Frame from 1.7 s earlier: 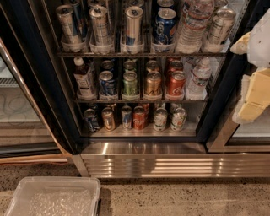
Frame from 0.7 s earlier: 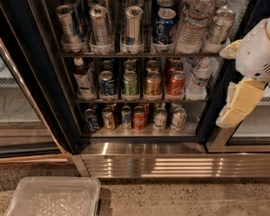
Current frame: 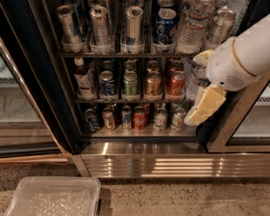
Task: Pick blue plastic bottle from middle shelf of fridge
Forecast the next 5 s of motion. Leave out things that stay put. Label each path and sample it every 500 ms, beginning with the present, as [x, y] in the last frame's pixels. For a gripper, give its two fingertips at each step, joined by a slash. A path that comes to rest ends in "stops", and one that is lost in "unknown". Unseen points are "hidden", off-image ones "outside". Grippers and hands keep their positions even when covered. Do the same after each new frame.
robot gripper with yellow fingers: [194, 59]/[186, 123] [181, 68]/[174, 127] [168, 76]/[162, 131] [161, 78]/[153, 131] [157, 76]/[148, 129] [149, 84]/[139, 136] [134, 90]/[119, 144] [122, 87]/[100, 138] [112, 83]/[86, 132] [104, 79]/[76, 127] [99, 75]/[68, 122]

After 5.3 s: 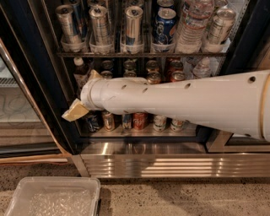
robot gripper with yellow fingers: [93, 70]/[62, 116] [95, 71]/[63, 116] [93, 75]/[59, 117] [92, 74]/[57, 114] [94, 73]/[58, 112] [97, 73]/[61, 110] [101, 72]/[64, 108] [91, 74]/[62, 108] [81, 76]/[58, 107] [85, 78]/[61, 109] [92, 83]/[67, 109]

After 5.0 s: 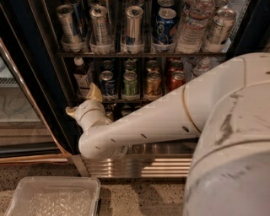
dark drink bottle with white cap: [84, 79] [84, 79] [84, 79] [84, 79] [84, 79] [85, 78] [85, 78] [83, 77] [79, 73] [76, 70] [75, 70]
robot gripper with yellow fingers: [92, 83]/[67, 109] [94, 83]/[70, 105] [97, 83]/[73, 102] [96, 78]/[74, 97] [97, 76]/[73, 94] [97, 75]/[73, 93] [97, 76]/[73, 93] [94, 73]/[73, 89] [89, 66]/[71, 81] [86, 62]/[70, 76] [86, 62]/[70, 76]

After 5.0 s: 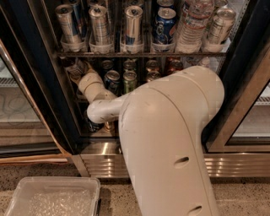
dark drink bottle with white cap: [75, 70] [74, 71] [73, 71] [75, 73] [76, 76] [77, 79] [78, 82] [78, 82] [78, 82] [78, 81] [76, 78]
robot gripper with yellow fingers: [86, 62]/[70, 76] [84, 64]/[69, 79] [84, 66]/[69, 81] [86, 68]/[70, 84] [88, 70]/[71, 86] [88, 72]/[72, 89] [88, 74]/[72, 92] [88, 74]/[72, 92] [88, 73]/[72, 92] [88, 71]/[71, 89] [86, 67]/[69, 85]

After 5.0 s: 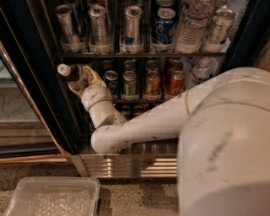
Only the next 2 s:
dark drink bottle with white cap: [76, 78] [75, 78] [73, 78] [75, 87] [78, 103]
robot gripper with yellow fingers: [86, 67]/[69, 85] [84, 67]/[68, 85] [83, 67]/[67, 86] [87, 77]/[66, 95] [90, 95]/[68, 111]

